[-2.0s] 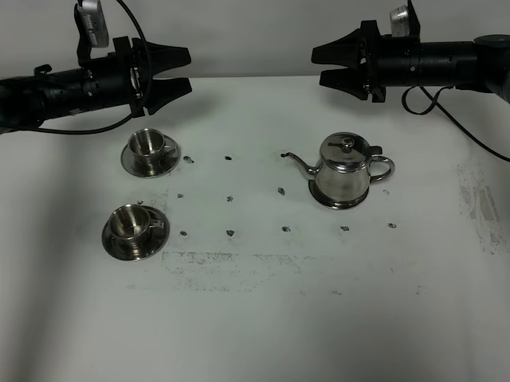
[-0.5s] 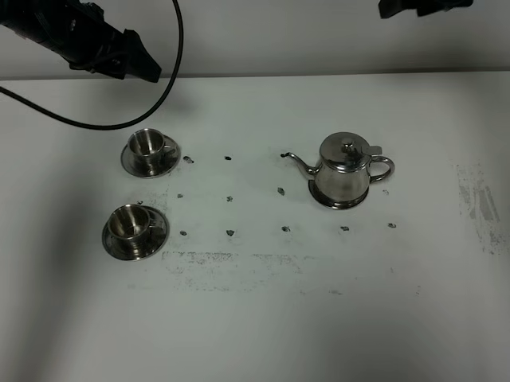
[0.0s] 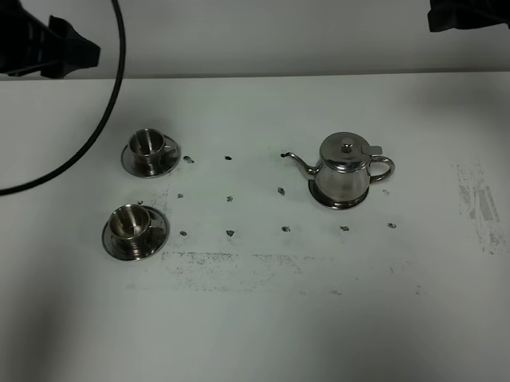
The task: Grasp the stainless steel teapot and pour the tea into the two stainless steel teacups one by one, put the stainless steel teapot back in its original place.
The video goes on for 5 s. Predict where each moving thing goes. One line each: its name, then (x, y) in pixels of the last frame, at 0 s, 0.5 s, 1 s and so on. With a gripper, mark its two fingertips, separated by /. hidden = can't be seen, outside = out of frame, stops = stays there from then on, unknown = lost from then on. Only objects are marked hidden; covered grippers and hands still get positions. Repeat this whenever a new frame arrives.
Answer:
left gripper: (99, 53)/(96, 61) (21, 114)/(20, 127) outside outside outside outside outside outside outside outside outside
right gripper: (431, 26)/(430, 16) (453, 71)/(453, 57) (425, 91)/(422, 77) (416, 89)/(414, 76) (416, 88)/(414, 74) (397, 101)/(395, 87) (386, 109)/(384, 96) (379, 96)/(381, 79) (372, 102)/(377, 83) (371, 132)/(375, 114) (374, 156)/(380, 138)

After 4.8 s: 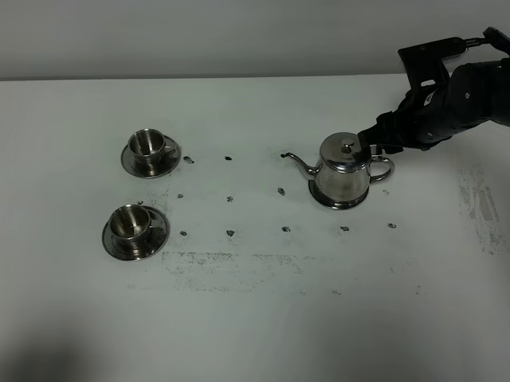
right gripper: (374, 149)/(379, 131) (375, 171)/(382, 154) (368, 184)/(373, 166) (380, 174)/(383, 153) (376, 171)/(383, 149) (353, 180)/(367, 159) (345, 185)/(364, 165) (350, 189)/(367, 171) (351, 191)/(367, 175) (353, 191)/(367, 177) (360, 186)/(367, 179)

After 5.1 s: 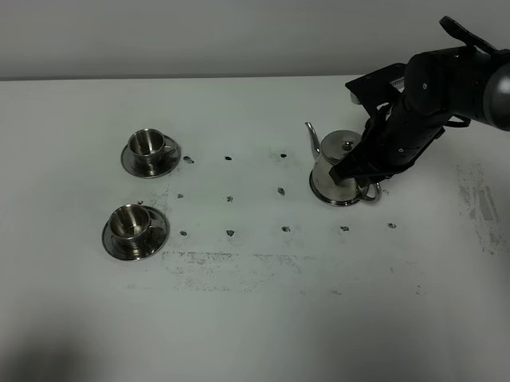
stainless steel teapot: (340, 166) (338, 166) (336, 160) (303, 147) (259, 110) (241, 104) (222, 99) (215, 93) (204, 92) (204, 100) (207, 101)
right gripper: (361, 185)/(367, 179) (359, 185)/(365, 179) (358, 178)/(364, 172) (327, 165)/(333, 158) (289, 124)/(295, 118) (271, 114)/(275, 108) (252, 104)/(256, 98) (246, 96)/(248, 89) (235, 91)/(236, 84) (232, 95)/(233, 89) (233, 94)/(234, 88)

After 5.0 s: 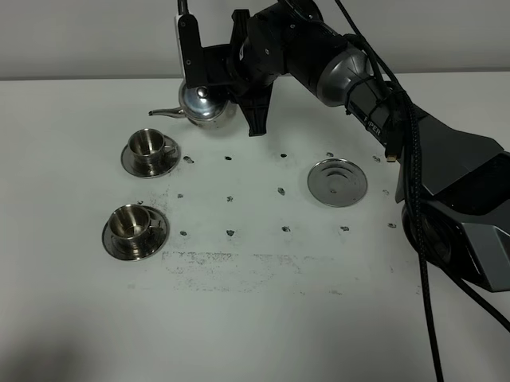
stainless steel teapot: (207, 101) (204, 98) (202, 95) (202, 98) (201, 97) (199, 97) (200, 95) (200, 93) stops
right gripper: (233, 95)/(234, 88) (231, 91)/(231, 85) (229, 89)/(229, 83) (227, 89)/(226, 83) (226, 88)/(226, 81) (225, 87)/(224, 80) (225, 85)/(224, 78) (225, 83)/(224, 76) (226, 81)/(224, 75) stops

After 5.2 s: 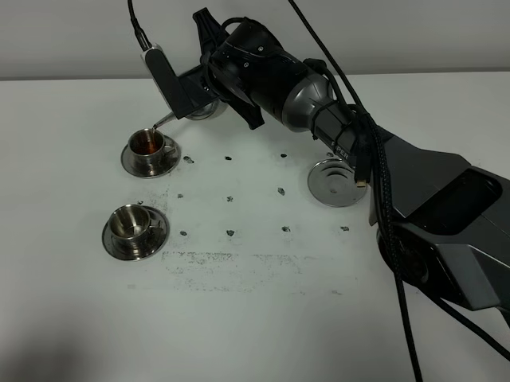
stainless steel teapot: (198, 91) (197, 90) (196, 88) (196, 87) (197, 87) (199, 91) (201, 94) (203, 103) (207, 121) (207, 137) (199, 149)
right gripper: (222, 79)/(220, 72) (221, 77)/(219, 71) (220, 75)/(218, 69) (219, 73)/(217, 67) (220, 75)/(219, 69) (223, 80)/(222, 74) (226, 85)/(226, 79) (230, 100)/(231, 93) (236, 125)/(239, 119) (238, 149)/(242, 143) (229, 166)/(233, 159)

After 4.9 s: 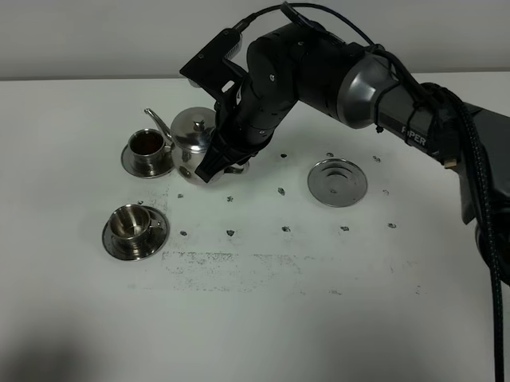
stainless steel teapot: (198, 146) (205, 165) (196, 162) (188, 164) (181, 165) (177, 166) (180, 165) (178, 165) (176, 164) (176, 161) (175, 158)
right gripper: (228, 163)/(233, 157) (232, 180)/(237, 174) (226, 177)/(230, 171) (219, 170)/(222, 164) (213, 163)/(214, 156) (210, 156)/(209, 150) (211, 153)/(209, 146) (207, 150)/(205, 144) (203, 148)/(202, 142) (201, 144)/(199, 137) (199, 140)/(197, 134)

